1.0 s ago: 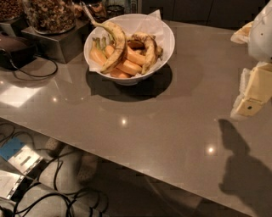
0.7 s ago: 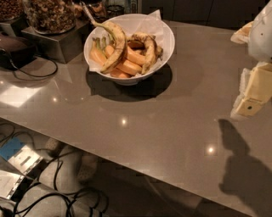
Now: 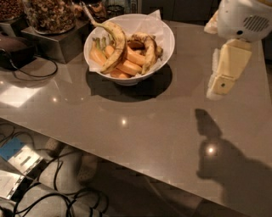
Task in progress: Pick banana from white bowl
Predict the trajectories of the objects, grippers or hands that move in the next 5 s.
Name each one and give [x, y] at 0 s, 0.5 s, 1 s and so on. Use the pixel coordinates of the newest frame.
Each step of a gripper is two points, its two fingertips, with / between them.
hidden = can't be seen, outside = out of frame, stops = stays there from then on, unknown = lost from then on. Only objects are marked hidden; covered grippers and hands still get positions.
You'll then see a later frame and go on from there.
robot gripper: [213, 96]/[206, 30] [208, 91]/[204, 25] [193, 81]/[195, 22] [170, 68]/[178, 18] [162, 62]/[173, 18] [150, 56]/[165, 20] [144, 53]/[163, 24] [139, 50]/[161, 28] [136, 49]/[160, 31] [134, 49]/[159, 33] [132, 50]/[159, 35]

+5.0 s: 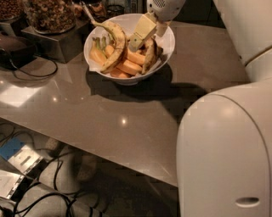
brown-spotted banana: [148, 47] [148, 47] [148, 47] [148, 48] [144, 52] [144, 50] [146, 44] [149, 39] [153, 33] [163, 32] [165, 30]
robot gripper: [132, 50]/[159, 35] [135, 50]/[156, 39] [134, 49]/[157, 39] [136, 51]/[154, 42] [139, 50]/[150, 44] [139, 48]/[149, 42] [139, 41]/[147, 36] [141, 36]/[149, 31] [143, 31]/[150, 26] [156, 29]/[163, 24] [158, 27]/[164, 22]

